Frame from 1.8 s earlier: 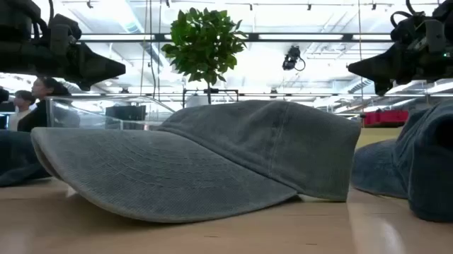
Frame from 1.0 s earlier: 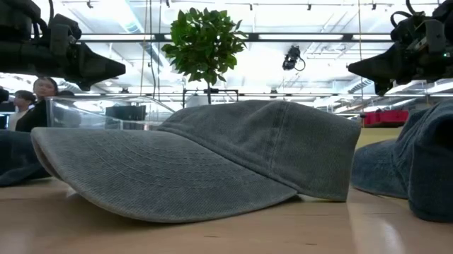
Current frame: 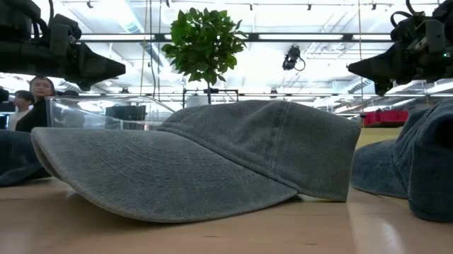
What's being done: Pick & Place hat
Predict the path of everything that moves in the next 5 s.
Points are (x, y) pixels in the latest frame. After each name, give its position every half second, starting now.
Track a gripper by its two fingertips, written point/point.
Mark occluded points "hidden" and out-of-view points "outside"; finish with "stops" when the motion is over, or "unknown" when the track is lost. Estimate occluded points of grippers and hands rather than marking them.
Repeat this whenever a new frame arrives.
robot's left gripper: (125, 70)/(124, 67) (125, 70)/(124, 67) (125, 70)/(124, 67) (125, 70)/(124, 67) (125, 70)/(124, 67) (125, 64)/(125, 61) (111, 2)/outside outside outside outside outside
robot's right gripper: (349, 67)/(349, 68) (349, 67)/(349, 68) (349, 67)/(349, 68) (349, 67)/(349, 68) (349, 67)/(349, 68) (349, 68)/(349, 68) (346, 63)/(346, 63) (357, 19)/(353, 27) outside outside (451, 32)/(410, 59)

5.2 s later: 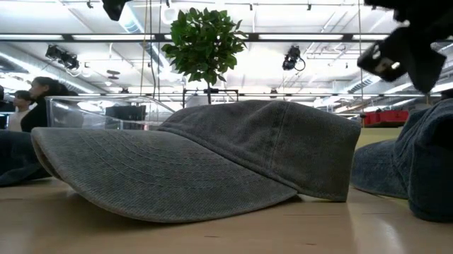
gray baseball cap: (198, 159) (198, 159) (190, 158) (184, 160) stops
blue denim cap: (426, 161) (414, 161) (423, 81) (392, 65) (388, 107) (387, 138) (382, 150) stops
robot's left gripper: outside outside outside outside outside outside outside (143, 7)/outside outside outside outside
robot's right gripper: outside/(428, 90) (447, 137)/(423, 141) (425, 54)/(423, 55) (363, 29)/(363, 29) (362, 96)/(362, 96) (342, 113)/(342, 113) (346, 118)/(342, 115) (348, 119)/(340, 114) (317, 79)/(314, 77) (302, 55)/(300, 56) (300, 54)/(299, 56)

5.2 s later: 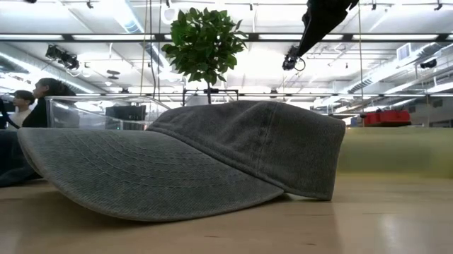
dark blue denim cap: (14, 158) (13, 157) (11, 156) (9, 109) (26, 38) (80, 38) (152, 42) (195, 43) (215, 53) (247, 62) (333, 63)
robot's left gripper: outside outside outside outside outside (72, 22)/(72, 22) (152, 35)/(153, 35) (190, 25)/(190, 24) (189, 27)/(189, 26) (189, 40)/(192, 38) (189, 38)/(191, 36)
robot's right gripper: (300, 54)/(298, 55) (297, 52)/(295, 54) (293, 49)/(291, 51) (293, 49)/(291, 51) (283, 37)/(280, 41) outside/(255, 10) (214, 6)/(211, 12) (194, 36)/(196, 35) (205, 52)/(206, 52) (238, 72)/(238, 71) (321, 62)/(321, 61)

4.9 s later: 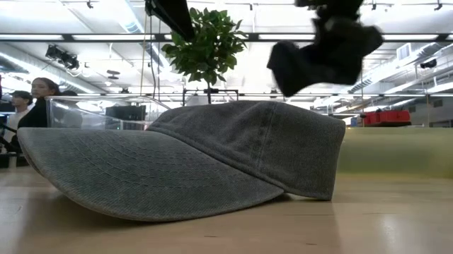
gray baseball cap: (183, 160) (183, 160) (183, 160) (183, 160) (183, 160) (183, 160) (183, 160) (179, 163) (182, 100) (178, 33) (139, 73)
dark blue denim cap: (324, 58) (367, 85) (379, 112) (380, 125) stops
robot's left gripper: (189, 38)/(191, 36) (189, 37)/(191, 36) (190, 37)/(192, 36) (190, 37)/(192, 36) (190, 34)/(190, 31) (217, 14)/(210, 3) (256, 93)/(250, 80) (242, 141)/(238, 138) (248, 79)/(248, 79) outside (157, 55)/(157, 55)
robot's right gripper: (311, 64)/(310, 63) (346, 94)/(346, 93) (351, 120)/(350, 118) (358, 115)/(354, 113) (333, 61)/(330, 62) (319, 52)/(317, 54) (313, 49)/(312, 52) stops

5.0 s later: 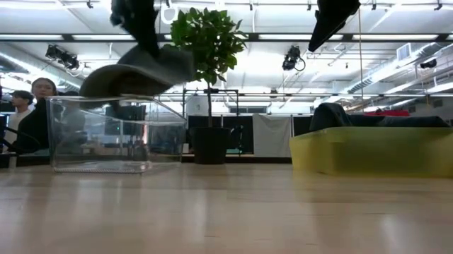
gray baseball cap: (139, 73) (125, 92) (123, 87) (122, 84) (121, 100) (117, 124) stops
clear plastic bin: (116, 135) (109, 134) stops
robot's left gripper: (157, 55)/(157, 55) (146, 81)/(146, 82) (143, 67)/(144, 67) (154, 54)/(154, 54) (145, 69)/(145, 69) (142, 74)/(146, 75) (158, 44)/(160, 42) (160, 40)/(163, 38) (162, 38)/(165, 37) (163, 37)/(166, 36) (166, 35)/(169, 34)
robot's right gripper: (311, 48)/(310, 51) (310, 47)/(310, 51) (310, 47)/(309, 50) (310, 47)/(309, 50) (310, 47)/(309, 50) (310, 47)/(309, 50) (344, 49)/(340, 56) outside outside outside outside

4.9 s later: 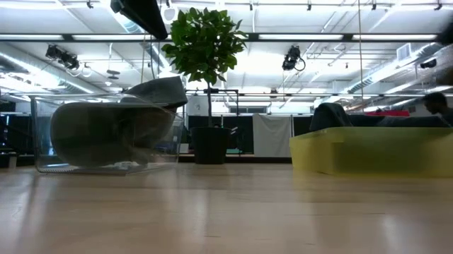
dark gray baseball cap: (449, 65) (337, 20) (314, 31) (298, 35) (294, 32) (286, 28) (244, 8) (237, 6) (183, 35) (158, 45) (166, 43)
robot's left gripper: (163, 37)/(166, 36) outside outside outside (244, 4)/(239, 12) (234, 10)/(234, 11) outside outside (148, 34)/(148, 34) (116, 17)/(116, 17) (132, 15)/(132, 15)
robot's right gripper: outside outside (293, 13)/(293, 12) (287, 17)/(287, 17) (286, 10)/(286, 10) (280, 8)/(276, 5) (288, 27)/(285, 21) (296, 35)/(293, 30) (297, 37)/(294, 32) stops

